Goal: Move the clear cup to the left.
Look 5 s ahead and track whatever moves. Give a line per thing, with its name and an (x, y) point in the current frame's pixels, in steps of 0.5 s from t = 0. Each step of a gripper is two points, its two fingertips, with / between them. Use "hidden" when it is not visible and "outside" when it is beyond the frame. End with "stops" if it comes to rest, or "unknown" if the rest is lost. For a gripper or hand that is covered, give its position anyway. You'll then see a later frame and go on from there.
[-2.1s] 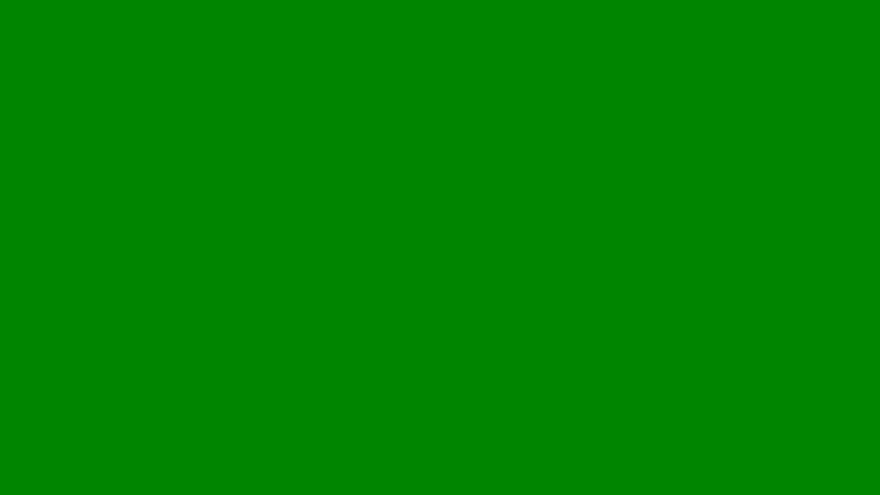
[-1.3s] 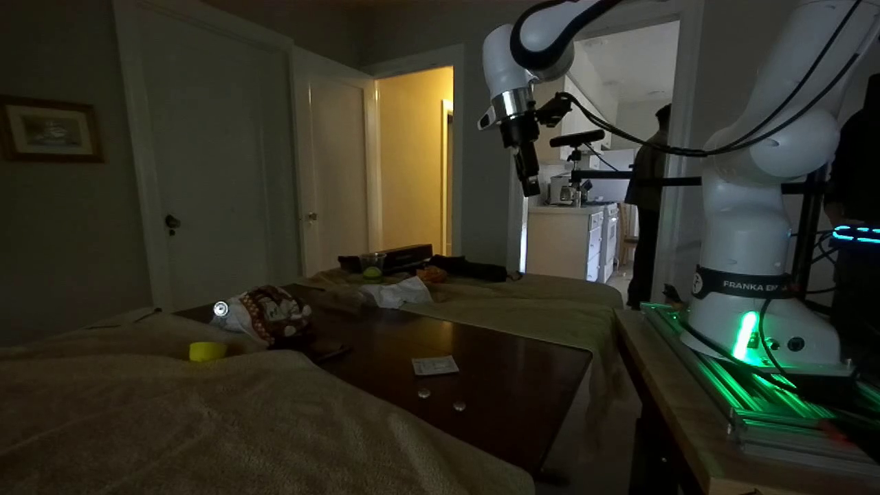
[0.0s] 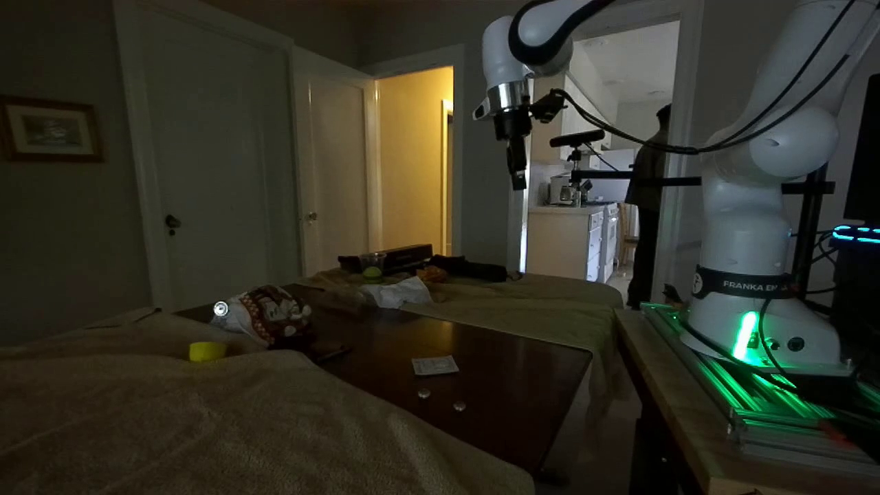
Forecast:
gripper: (517, 189)/(521, 190) (470, 143)/(465, 144) (450, 137)/(445, 135) (450, 138)/(444, 137) (429, 137)/(420, 137) (419, 151)/(409, 151) (408, 154)/(400, 151) (406, 155)/(398, 152) (411, 167)/(397, 167) (400, 172)/(386, 173) (398, 189)/(386, 193)

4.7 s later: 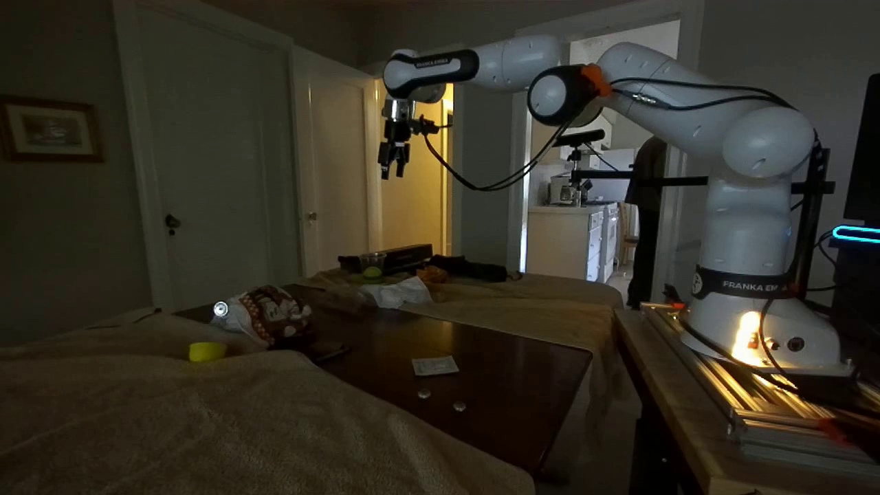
gripper: (400, 178)/(386, 181) (396, 193)/(384, 196) (397, 212)/(386, 216) (399, 219)/(388, 223) (392, 215)/(380, 222) (388, 219)/(377, 227) (386, 225)/(375, 233) (391, 241)/(381, 249) (401, 243)/(392, 252) (399, 242)/(389, 252) (394, 240)/(385, 249)

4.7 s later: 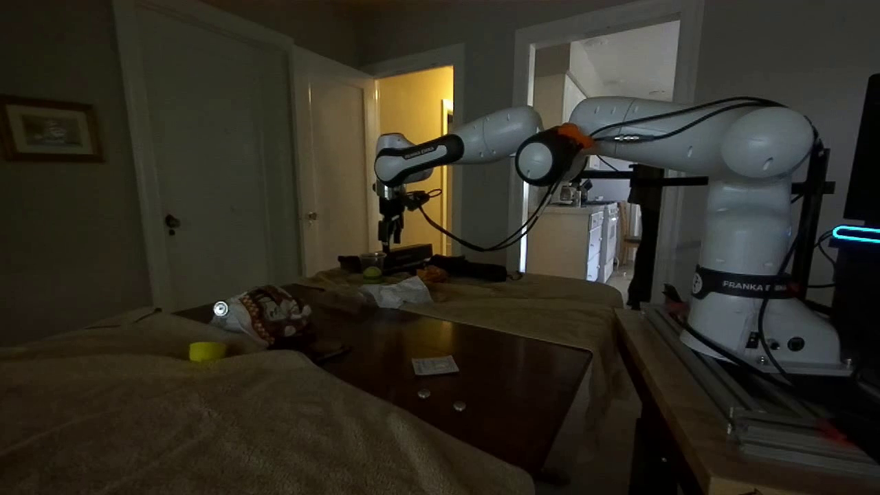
gripper: (397, 242)/(387, 251) (390, 240)/(384, 250) (385, 239)/(382, 250) (377, 252)/(364, 259) (376, 257)/(356, 260) (374, 236)/(352, 235) (374, 248)/(353, 247) (371, 260)/(353, 260) (367, 265)/(360, 265) (371, 252)/(369, 252) (359, 238)/(358, 239)

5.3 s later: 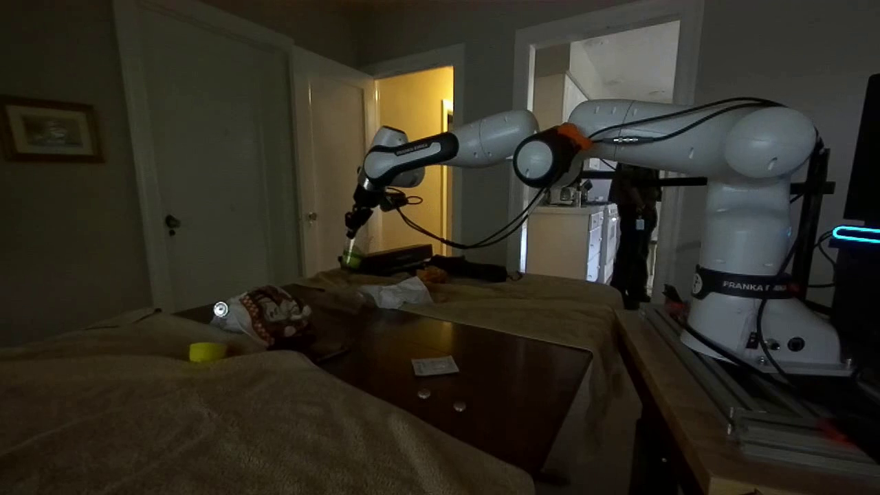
clear cup with green contents: (353, 252) (325, 254) (302, 266) (304, 270) (321, 269) (329, 272) (325, 279) (320, 288) (313, 293) stops
gripper: (351, 236)/(350, 236) (321, 237)/(320, 238) (290, 250)/(290, 252) (293, 255)/(292, 256) (316, 253)/(315, 254) (323, 261)/(323, 262) (316, 264)/(315, 265) (311, 276)/(310, 278) (305, 282)/(304, 285) (308, 265)/(301, 278) (315, 224)/(298, 233)

